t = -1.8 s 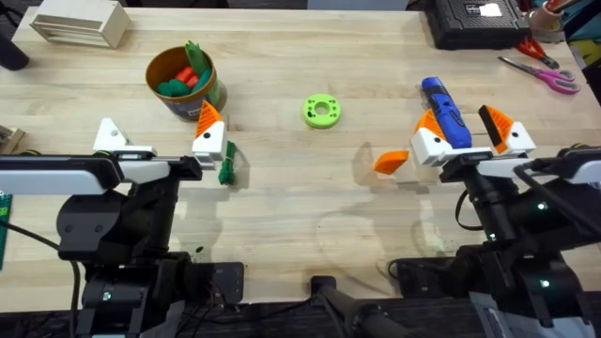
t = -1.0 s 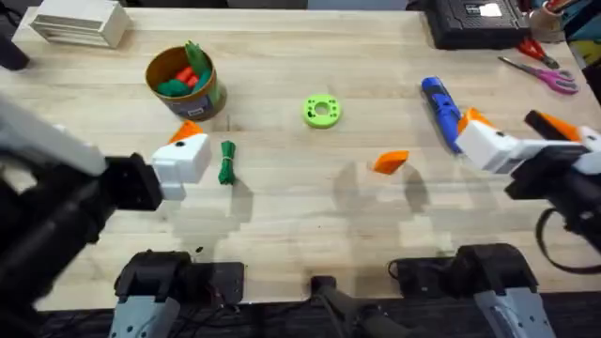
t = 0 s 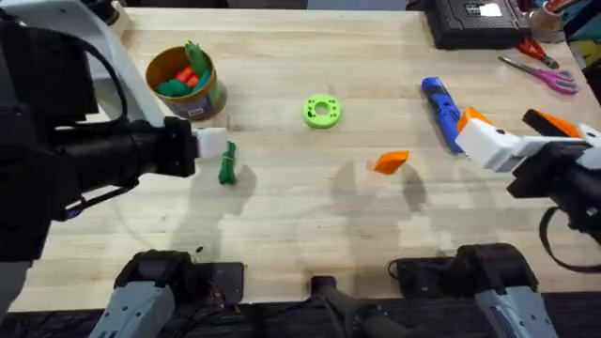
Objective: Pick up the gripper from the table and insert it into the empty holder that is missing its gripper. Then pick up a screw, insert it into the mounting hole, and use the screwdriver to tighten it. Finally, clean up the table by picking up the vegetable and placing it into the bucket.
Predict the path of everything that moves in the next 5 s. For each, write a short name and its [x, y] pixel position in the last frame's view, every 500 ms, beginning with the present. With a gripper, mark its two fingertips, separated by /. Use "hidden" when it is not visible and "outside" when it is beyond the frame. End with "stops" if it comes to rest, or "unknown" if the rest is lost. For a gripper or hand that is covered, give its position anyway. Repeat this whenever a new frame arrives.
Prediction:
left gripper: [188, 139]/[218, 143] [202, 109]/[235, 108] [181, 75]/[260, 94] [172, 71]/[279, 104] [191, 103]/[283, 134] [199, 115]/[284, 142] [204, 115]/[287, 146] [221, 120]/[298, 163] [247, 131]/[315, 194] stops
right gripper: [470, 107]/[527, 112] [470, 107]/[527, 112] [470, 107]/[527, 112] [470, 107]/[527, 112] [470, 107]/[527, 112] [470, 107]/[527, 112] [470, 107]/[527, 112] [452, 116]/[507, 113] [408, 140]/[456, 116] [393, 171]/[425, 127] [387, 178]/[415, 139]

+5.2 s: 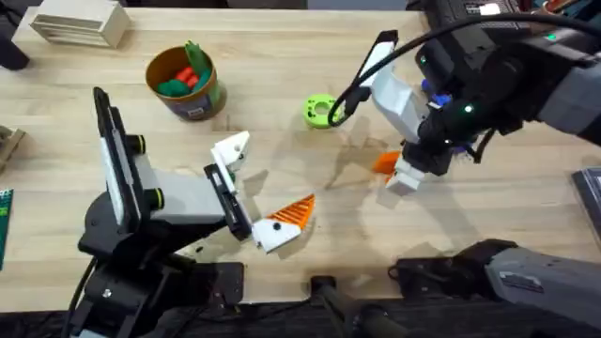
orange gripper finger: [388, 162] [388, 164] [398, 102] [319, 128] [280, 145] [267, 147] [255, 145] [250, 145] [245, 142] [251, 146] [255, 148]
left gripper: [247, 131]/[315, 194] [247, 131]/[315, 194] [247, 131]/[315, 194] [247, 131]/[315, 194] [247, 131]/[315, 194] [246, 131]/[314, 193] [242, 129]/[311, 187] [239, 128]/[309, 182] [236, 126]/[307, 178] [278, 135]/[311, 185] [282, 141]/[313, 192]
right gripper: [385, 180]/[411, 144] [393, 165]/[400, 154] [406, 107]/[413, 97] [324, 129]/[333, 131] [288, 143]/[296, 150] [276, 143]/[285, 151] [260, 141]/[269, 150] [250, 140]/[259, 150] [245, 137]/[254, 147] [242, 134]/[262, 146] [256, 111]/[273, 131]

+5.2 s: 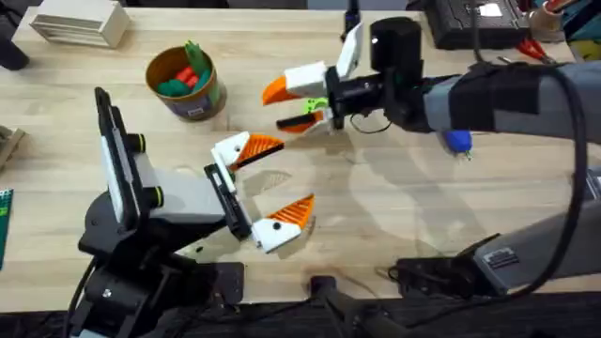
right gripper: [262, 101]/[277, 125] [289, 108]/[311, 106] [306, 125]/[335, 98] [306, 123]/[327, 102] [305, 121]/[319, 107] [308, 116]/[314, 111] [306, 100]/[310, 96] [288, 93]/[292, 90] [228, 134]/[231, 130] [231, 148]/[235, 144] [234, 149]/[238, 146]

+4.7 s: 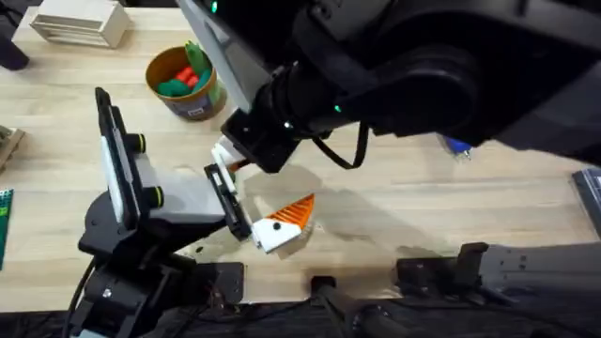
orange gripper finger: [256, 149] [256, 149] [256, 149] [256, 149] [256, 149] hidden hidden hidden [272, 173] stops
left gripper: [284, 144]/[315, 194] [284, 144]/[315, 194] [284, 144]/[315, 194] [284, 144]/[315, 194] [284, 144]/[315, 194] [284, 144]/[315, 194] [285, 146]/[313, 192] [291, 155]/[307, 182] [297, 164]/[301, 172] stops
right gripper: [234, 149]/[238, 146] [234, 149]/[238, 146] [233, 149]/[237, 146] [233, 149]/[237, 146] [234, 150]/[237, 146] [229, 157]/[246, 140] [235, 166]/[270, 131] [295, 162]/[332, 136] [354, 159]/[395, 141] [418, 110]/[453, 92] [429, 104]/[459, 88]

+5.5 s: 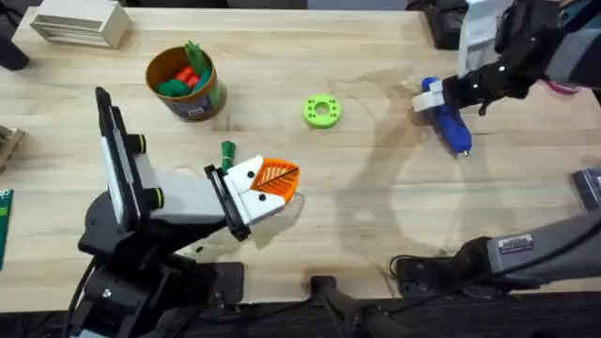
blue electric screwdriver: [447, 115] [486, 99] [525, 83] [464, 72] [335, 65] [225, 80] [217, 84] [211, 86] [207, 85] stops
right gripper: [427, 112]/[453, 98] [467, 87]/[487, 74] [506, 63]/[521, 50] [442, 42]/[458, 29] [308, 22]/[328, 9] [195, 62]/[213, 28] [185, 69]/[204, 32] [178, 74]/[198, 33] [173, 75]/[194, 31] stops

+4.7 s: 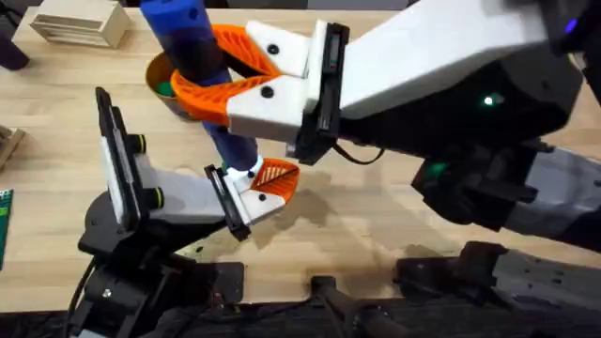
orange gripper finger: [272, 173] [272, 173] [272, 173] [272, 173] [272, 173] [272, 173] [272, 173] [272, 173] [272, 173] [272, 173] [260, 154]
small black screw: [251, 174] [251, 174] [251, 174] [251, 174] [251, 174] [251, 174] [251, 174] [251, 174] [251, 174] [251, 174] [240, 154]
blue electric screwdriver: [206, 85] [206, 85] [206, 85] [208, 88] [208, 89] [211, 78] [215, 58] [317, 49] hidden hidden [406, 92]
left gripper: [298, 166]/[300, 170] [298, 166]/[300, 170] [298, 166]/[300, 170] [298, 166]/[300, 170] [298, 166]/[300, 170] [298, 166]/[300, 170] [298, 166]/[300, 170] [298, 166]/[300, 170] [298, 166]/[300, 170] [298, 166]/[300, 170] [287, 148]/[312, 190]
right gripper: [172, 75]/[193, 31] [172, 75]/[193, 31] [172, 75]/[193, 32] [174, 79]/[193, 37] [174, 79]/[194, 38] [176, 60]/[200, 24] [177, 27]/[208, 0] [292, 45]/[310, 9] [393, 100]/[394, 85] [377, 114]/[388, 74] [361, 75]/[370, 48]

